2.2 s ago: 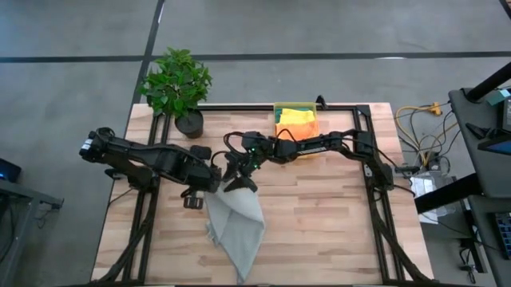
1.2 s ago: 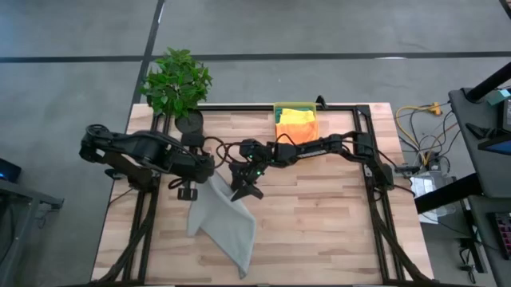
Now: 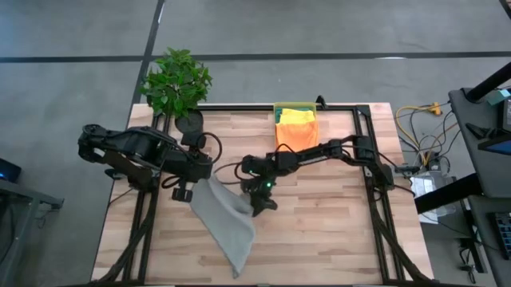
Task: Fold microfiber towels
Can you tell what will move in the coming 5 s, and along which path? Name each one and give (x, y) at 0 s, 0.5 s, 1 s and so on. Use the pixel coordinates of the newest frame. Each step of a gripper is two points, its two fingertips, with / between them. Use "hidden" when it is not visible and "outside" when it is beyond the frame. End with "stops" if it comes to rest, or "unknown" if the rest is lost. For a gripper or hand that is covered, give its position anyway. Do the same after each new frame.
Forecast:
gray microfiber towel: (224, 218) (225, 218) (225, 217) (229, 215) (246, 220) (264, 225) (270, 258) (274, 265) (274, 257) (273, 245) (272, 241)
robot's left gripper: (207, 172)/(207, 172) (206, 172)/(206, 172) (205, 174)/(205, 174) (205, 174)/(205, 174) (204, 174)/(204, 174) (212, 204)/(212, 204) (209, 246)/(209, 246) (214, 250)/(214, 250) (217, 230)/(217, 230) (225, 212)/(225, 212) (223, 205)/(223, 205)
robot's right gripper: (253, 216)/(250, 213) (256, 217)/(254, 212) (254, 207)/(252, 201) (263, 199)/(263, 199) (301, 196)/(301, 196) (327, 228)/(327, 228) (350, 263)/(350, 263) (340, 262)/(340, 262) (329, 239)/(328, 239) (320, 216)/(320, 216) (313, 207)/(313, 207)

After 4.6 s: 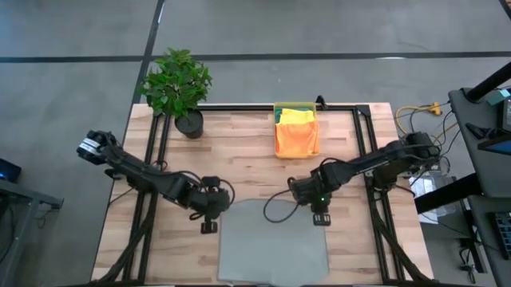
gray microfiber towel: (273, 243) (272, 241) (271, 231) (270, 223) (268, 218) stops
robot's left gripper: (225, 210)/(225, 210) (224, 203)/(224, 203) (226, 190)/(226, 190) (226, 175)/(226, 176) (220, 171)/(223, 179) (250, 199)/(250, 207) (284, 226)/(282, 233) (286, 236)/(286, 237) (281, 232)/(281, 232) (280, 228)/(280, 228) (280, 226)/(280, 226)
robot's right gripper: (317, 214)/(317, 214) (312, 205)/(312, 205) (311, 195)/(311, 195) (308, 185)/(308, 185) (308, 177)/(310, 172) (308, 212)/(308, 209) (320, 255)/(322, 252) (333, 243)/(337, 240) (322, 240)/(326, 237) (312, 248)/(314, 245) (297, 263)/(298, 260)

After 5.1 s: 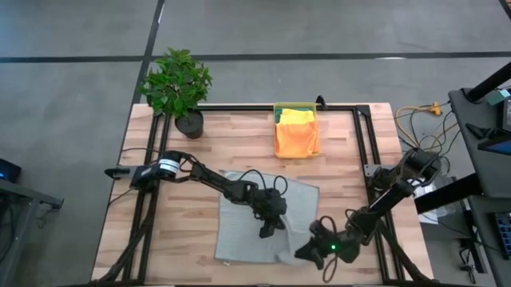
robot's right gripper: (294, 257)/(295, 254) (301, 264)/(301, 259) (303, 265)/(302, 257) (309, 262)/(309, 261) (307, 259)/(307, 259) (301, 233)/(301, 233) (299, 224)/(300, 220) (302, 232)/(302, 228) (295, 235)/(297, 231) (291, 236)/(295, 229) (296, 231)/(296, 229)

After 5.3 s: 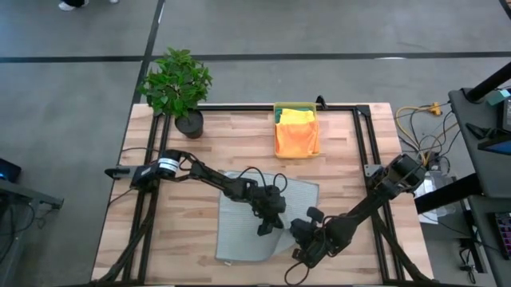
robot's left gripper: (277, 229)/(277, 229) (277, 229)/(277, 229) (277, 229)/(277, 229) (277, 229)/(277, 229) (278, 226)/(278, 226) (245, 225)/(245, 225) (230, 235)/(230, 235) (228, 232)/(228, 232) (205, 265)/(205, 265) (216, 259)/(211, 273) (220, 253)/(216, 265)
robot's right gripper: (293, 234)/(294, 232) (294, 231)/(296, 227) (302, 245)/(302, 245) (319, 268)/(319, 268) (318, 273)/(317, 267) (291, 207)/(291, 207) (304, 187)/(304, 187) (303, 190)/(303, 190) (322, 223)/(322, 223) (323, 239)/(323, 239) (325, 255)/(325, 255)

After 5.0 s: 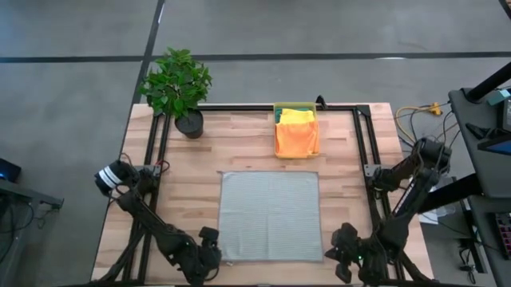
gray microfiber towel: (269, 216) (269, 216) (269, 216) (269, 216) (269, 216) (268, 218) (267, 217) (267, 211) (266, 206) (265, 202) (265, 200)
robot's left gripper: (220, 253)/(216, 265) (219, 250)/(219, 251) (220, 253)/(220, 253) (220, 253)/(220, 254) (220, 253)/(220, 254) (217, 255)/(217, 255) (211, 261)/(211, 261) (212, 233)/(212, 233) (215, 212)/(215, 212) (214, 192)/(214, 192) (216, 184)/(216, 184)
robot's right gripper: (325, 255)/(325, 255) (326, 261)/(326, 261) (326, 259)/(325, 251) (324, 260)/(320, 250) (322, 267)/(319, 259) (320, 258)/(320, 258) (325, 256)/(325, 256) (324, 231)/(324, 231) (317, 211)/(317, 211) (313, 192)/(313, 192) (312, 181)/(312, 181)

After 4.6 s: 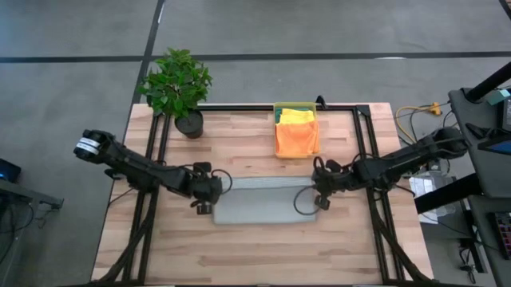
gray microfiber towel: (265, 201) (265, 199) (265, 197) (265, 196) (264, 198) (261, 202) (260, 200) (260, 198) (260, 198) (253, 196) (241, 194)
robot's left gripper: (215, 189)/(215, 189) (216, 184)/(216, 184) (216, 183)/(216, 183) (219, 171)/(221, 176) (227, 199)/(227, 199) (227, 224)/(227, 224) (241, 256)/(241, 256) (259, 223)/(259, 223) (276, 182)/(276, 182) (267, 175)/(267, 175) (244, 172)/(244, 172)
robot's right gripper: (313, 188)/(313, 188) (312, 180)/(312, 180) (313, 179)/(313, 179) (308, 174)/(312, 171) (299, 186)/(299, 186) (289, 189)/(289, 189) (287, 180)/(287, 180) (294, 186)/(294, 186) (301, 221)/(301, 221) (288, 233)/(288, 233) (293, 218)/(293, 218)

